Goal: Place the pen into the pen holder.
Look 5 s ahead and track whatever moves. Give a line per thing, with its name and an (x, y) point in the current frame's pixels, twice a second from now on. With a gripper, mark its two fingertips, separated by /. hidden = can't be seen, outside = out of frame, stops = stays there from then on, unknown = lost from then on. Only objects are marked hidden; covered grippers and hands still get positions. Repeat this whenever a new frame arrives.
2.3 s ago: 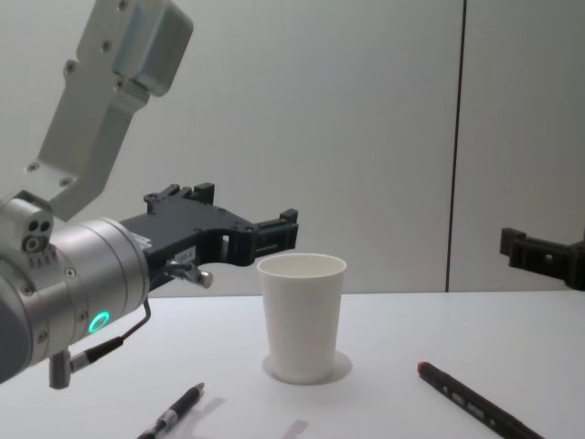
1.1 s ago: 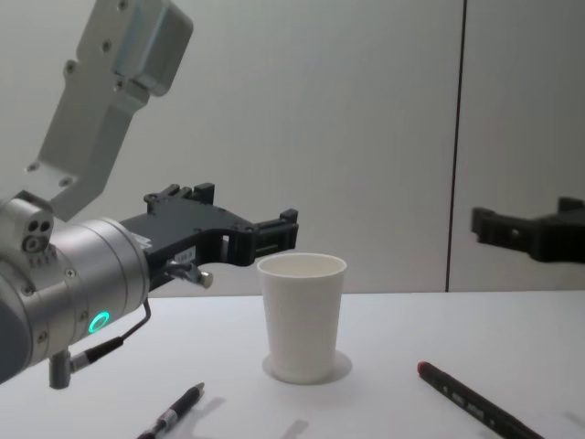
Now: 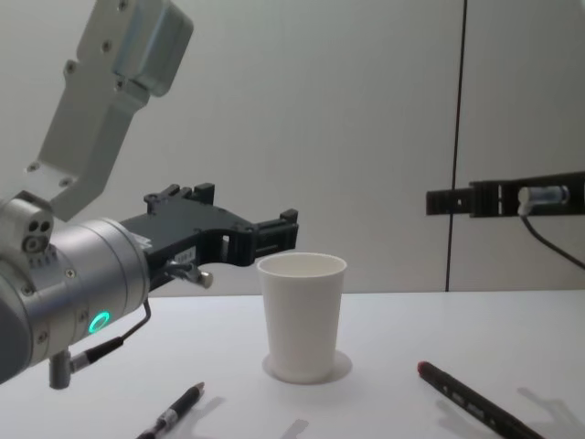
black marker with red ends: (481, 408) (481, 408) (481, 408) (481, 408) (481, 408) (481, 408) (481, 408) (481, 408) (482, 394) (484, 380) (471, 328)
right gripper: (430, 203)/(489, 200) (446, 247)/(500, 246) (471, 292)/(522, 292) (477, 326)/(528, 321) (461, 352)/(511, 346) (444, 379)/(495, 370) (446, 387)/(489, 378) (448, 396)/(484, 386) (458, 384)/(484, 376) (469, 372)/(484, 365) (456, 321)/(468, 316)

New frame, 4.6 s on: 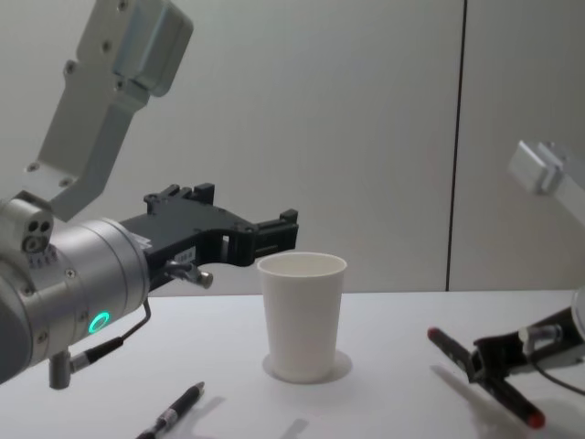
black marker with red ends: (484, 377) (468, 316) (437, 249) (402, 181) (369, 128) (348, 127) (328, 125) (307, 149) (290, 179) (285, 264) (297, 306)
right gripper: (471, 370)/(484, 363) (452, 309)/(464, 304) (424, 249)/(437, 242) (392, 184)/(410, 176) (361, 133)/(379, 124) (341, 133)/(359, 125) (322, 133)/(338, 125) (302, 156)/(318, 149) (284, 186)/(300, 178) (272, 204)/(301, 189) (263, 209)/(313, 185)

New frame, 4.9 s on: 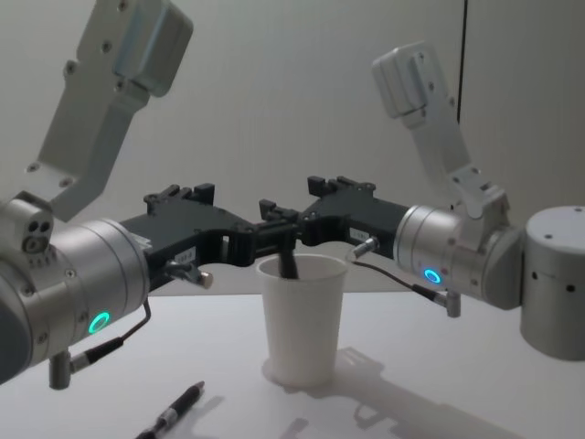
left gripper: (207, 197)/(291, 225) (207, 197)/(291, 225) (207, 197)/(291, 225) (207, 197)/(291, 225) (207, 197)/(291, 225) (207, 197)/(291, 225) (204, 200)/(288, 228) (189, 217)/(272, 245) (163, 249)/(244, 276) (141, 279)/(220, 305) (130, 310)/(210, 333)
right gripper: (263, 210)/(311, 187) (264, 206)/(324, 177) (294, 169)/(359, 140) (349, 158)/(423, 130) (404, 146)/(487, 121) (444, 140)/(533, 117) (458, 142)/(550, 119) (462, 142)/(554, 120) stops

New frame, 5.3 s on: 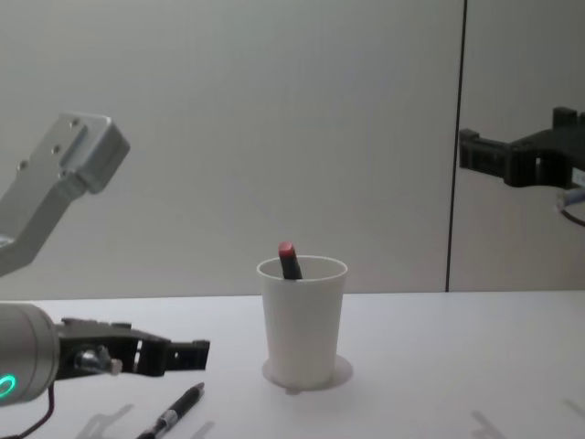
black ballpoint pen with silver tip: (165, 422) (165, 422) (165, 422) (165, 422) (165, 422) (171, 424) (176, 424) (172, 384) (164, 319) (156, 254) (173, 196)
left gripper: (124, 336)/(203, 355) (121, 379)/(194, 394) (126, 402)/(193, 419) (129, 413)/(191, 429) (133, 415)/(189, 432) (155, 419)/(184, 429) (171, 421)/(181, 425) (168, 380)/(179, 385) (161, 315)/(173, 319) (154, 249)/(167, 253) (166, 189)/(182, 193)

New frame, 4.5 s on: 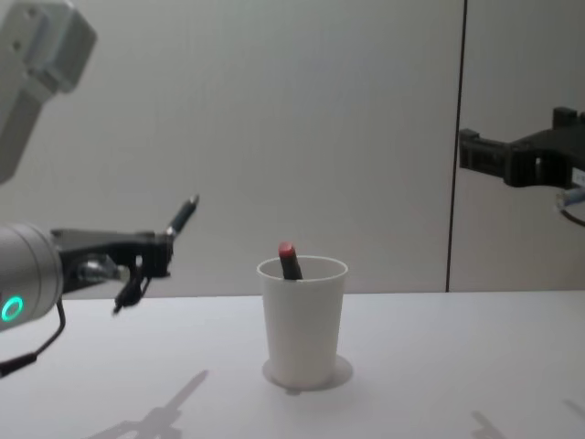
black ballpoint pen with silver tip: (156, 254) (173, 196) (190, 137) (231, 123) (275, 139) (296, 159) (302, 166) stops
left gripper: (154, 249)/(167, 253) (166, 189)/(182, 193) (177, 130)/(197, 134) (216, 117)/(237, 121) (259, 133)/(278, 143) (278, 152)/(296, 166) (285, 160)/(303, 175) stops
right gripper: (463, 142)/(557, 120) (463, 142)/(557, 120) (463, 142)/(557, 120) (463, 142)/(557, 120) (463, 142)/(557, 120) (460, 143)/(553, 121) (445, 146)/(536, 126) (424, 163)/(508, 144) (403, 174)/(480, 158) (374, 153)/(443, 147) (357, 120)/(412, 127)

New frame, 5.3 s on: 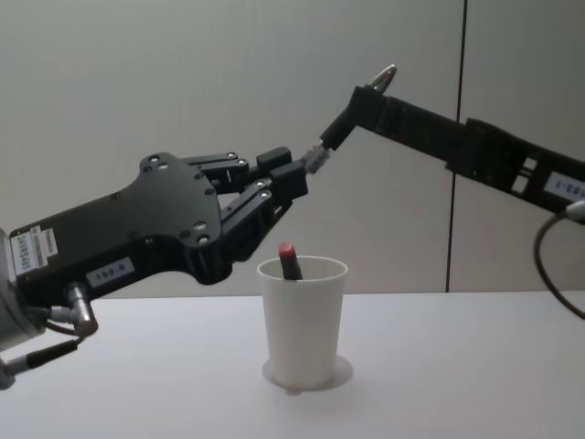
black ballpoint pen with silver tip: (303, 167) (303, 167) (303, 167) (305, 169) (308, 169) (301, 165) (303, 164) (306, 163) (333, 160) (370, 149) (398, 125)
left gripper: (287, 162)/(303, 177) (287, 162)/(303, 177) (287, 162)/(303, 177) (287, 163)/(303, 177) (288, 164)/(304, 178) (288, 160)/(309, 181) (281, 147)/(325, 192) (272, 141)/(333, 203) stops
right gripper: (353, 104)/(395, 118) (330, 110)/(369, 123) (307, 116)/(344, 128) (295, 125)/(319, 133) (294, 126)/(312, 133) (287, 127)/(305, 133) (288, 125)/(306, 131) (291, 122)/(309, 129) (316, 122)/(334, 127) (351, 118)/(369, 121) (377, 102)/(395, 101)

